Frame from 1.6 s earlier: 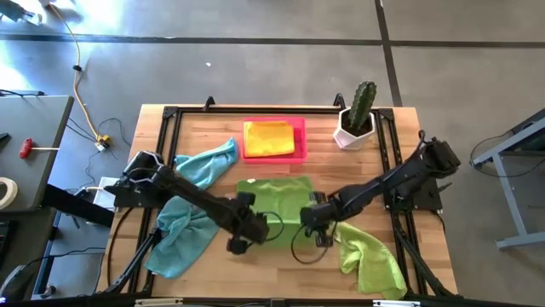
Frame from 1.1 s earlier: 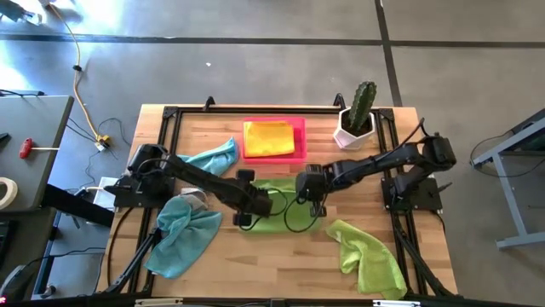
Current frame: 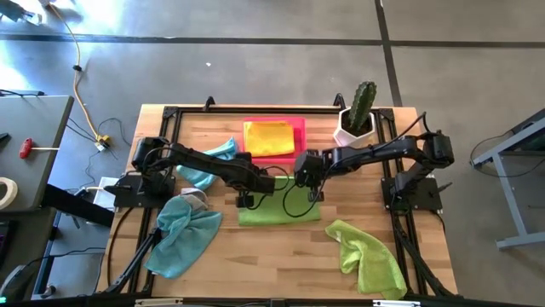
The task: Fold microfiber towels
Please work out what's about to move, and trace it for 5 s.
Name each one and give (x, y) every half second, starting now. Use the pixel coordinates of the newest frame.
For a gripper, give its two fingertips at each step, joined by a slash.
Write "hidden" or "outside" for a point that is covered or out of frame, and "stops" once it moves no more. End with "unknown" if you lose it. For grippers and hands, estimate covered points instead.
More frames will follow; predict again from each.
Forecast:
green microfiber towel: (278, 201) (278, 200) (278, 198) (278, 198) (268, 198) (264, 197) (261, 198) (262, 204) (264, 211) (264, 217) (257, 215)
robot's left gripper: (245, 179)/(245, 179) (242, 169)/(242, 174) (252, 195)/(252, 200) (245, 212)/(245, 215) (231, 189)/(230, 192) (251, 210)/(251, 214) (263, 227)/(263, 231) (255, 240)/(254, 244) (256, 252)/(256, 257) (261, 257)/(259, 268) (254, 258)/(252, 270)
robot's right gripper: (303, 180)/(303, 179) (305, 179)/(306, 169) (309, 203)/(308, 194) (315, 210)/(314, 201) (306, 216)/(304, 206) (298, 186)/(297, 177) (299, 194)/(297, 185) (302, 220)/(302, 211) (305, 250)/(301, 240) (297, 241)/(293, 232) (275, 242)/(272, 232)

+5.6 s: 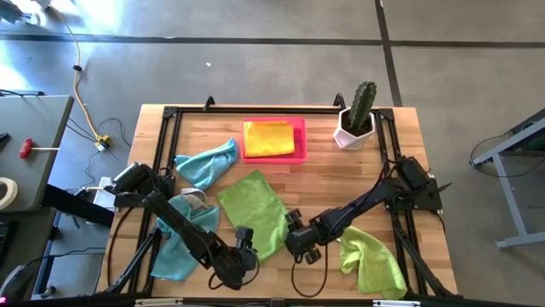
green microfiber towel: (255, 214) (255, 214) (255, 213) (257, 210) (258, 213) (259, 216) (260, 220) (262, 226) (262, 221) (264, 216) (264, 213)
robot's left gripper: (258, 253)/(255, 264) (261, 251)/(259, 262) (260, 255)/(260, 256) (265, 247)/(265, 247) (259, 247)/(259, 247) (255, 246)/(255, 246) (257, 267)/(257, 268) (248, 253)/(248, 253) (244, 219)/(244, 219) (241, 207)/(241, 207) (242, 198)/(243, 203)
robot's right gripper: (293, 243)/(289, 234) (291, 243)/(287, 234) (290, 244)/(285, 234) (278, 251)/(275, 241) (282, 240)/(280, 231) (286, 236)/(285, 233) (294, 259)/(294, 259) (286, 240)/(286, 240) (280, 208)/(280, 208) (277, 199)/(277, 199) (278, 193)/(275, 186)

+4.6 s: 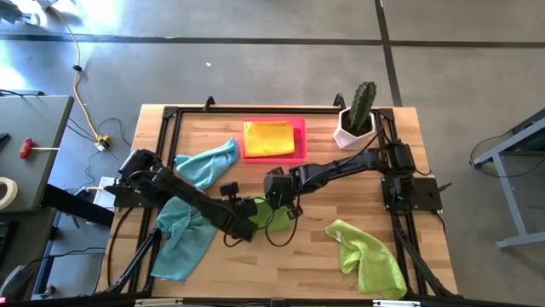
green microfiber towel: (264, 215) (264, 213) (264, 211) (262, 210) (261, 210) (261, 210) (261, 210) (262, 211) (280, 195) (290, 168) (299, 141)
robot's left gripper: (241, 205)/(241, 205) (241, 196)/(243, 202) (226, 188)/(228, 195) (211, 186)/(215, 192) (229, 196)/(235, 201) (234, 204)/(242, 208) (238, 203)/(245, 206) (245, 203)/(245, 204) (266, 181)/(267, 181) (288, 152)/(288, 153) (293, 126)/(293, 126)
robot's right gripper: (277, 199)/(276, 199) (279, 189)/(276, 181) (290, 205)/(287, 196) (304, 203)/(302, 194) (295, 206)/(294, 197) (296, 207)/(294, 197) (296, 207)/(294, 198) (298, 208)/(296, 199) (306, 203)/(307, 193) (309, 200)/(311, 191) (312, 200)/(313, 190)

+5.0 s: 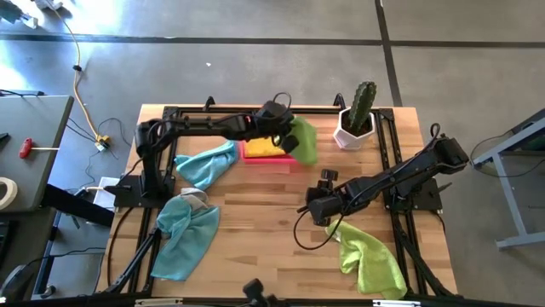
green microfiber towel: (299, 141) (283, 133) (270, 136) stops
lime microfiber towel: (370, 260) (370, 260) (370, 260) (370, 260) (370, 260) (370, 260) (369, 260) (364, 257) (324, 249) (283, 242) (282, 240)
robot's left gripper: (293, 126)/(293, 126) (267, 120)/(268, 120) (254, 124)/(254, 124) (248, 129)/(250, 131) (252, 130)/(256, 136) (266, 202)/(265, 211) (253, 237)/(252, 246) (246, 249)/(246, 258) (245, 250)/(245, 260) (245, 250)/(245, 260) (249, 244)/(249, 254)
robot's right gripper: (312, 200)/(313, 190) (312, 200)/(313, 190) (312, 200)/(313, 190) (312, 200)/(313, 191) (327, 213)/(329, 204) (354, 246)/(360, 240) (357, 256)/(365, 251) (348, 250)/(348, 249) (291, 239)/(291, 239) (281, 240)/(280, 233) (296, 262)/(294, 250)

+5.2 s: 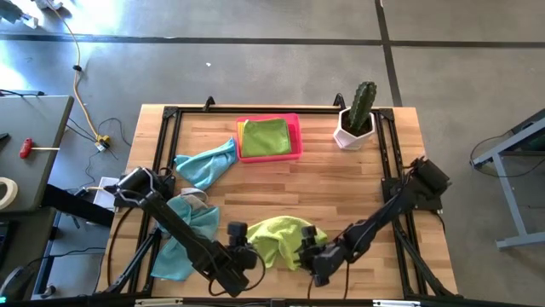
lime microfiber towel: (282, 240) (282, 240) (282, 240) (282, 240) (275, 242) (278, 242) (281, 245) (280, 249) (278, 249) (277, 250) (277, 220)
robot's left gripper: (249, 245)/(248, 254) (247, 248)/(247, 257) (245, 251)/(245, 260) (248, 247)/(249, 256) (273, 248)/(273, 257) (283, 237)/(285, 246) (273, 226)/(276, 234) (259, 231)/(262, 239) (246, 229)/(250, 237) (248, 237)/(248, 238) (247, 212)/(247, 212)
robot's right gripper: (297, 265)/(294, 253) (294, 274)/(291, 262) (290, 270)/(289, 260) (292, 266)/(292, 266) (289, 253)/(289, 253) (286, 243)/(286, 243) (287, 241)/(287, 241) (290, 236)/(290, 236) (291, 235)/(291, 235) (294, 235)/(294, 235) (304, 198)/(304, 198)

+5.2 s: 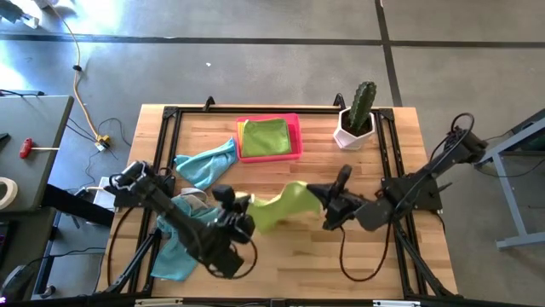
lime microfiber towel: (277, 206) (281, 179) (283, 200) (284, 233) (285, 229) (284, 223) stops
robot's left gripper: (250, 196)/(250, 196) (250, 157)/(250, 157) (252, 233)/(252, 233) (252, 262)/(252, 262) (253, 236)/(253, 236) (254, 220)/(254, 220) (254, 220)/(254, 220) (253, 223)/(253, 223) (253, 224)/(253, 224) (252, 223)/(252, 223) (255, 216)/(255, 216)
robot's right gripper: (307, 185)/(307, 185) (309, 152)/(309, 152) (319, 228)/(319, 228) (316, 265)/(316, 265) (314, 245)/(314, 244) (312, 230)/(313, 225) (311, 230)/(311, 225) (307, 227)/(308, 222) (308, 230)/(308, 223) (311, 235)/(311, 228) (317, 230)/(316, 229)

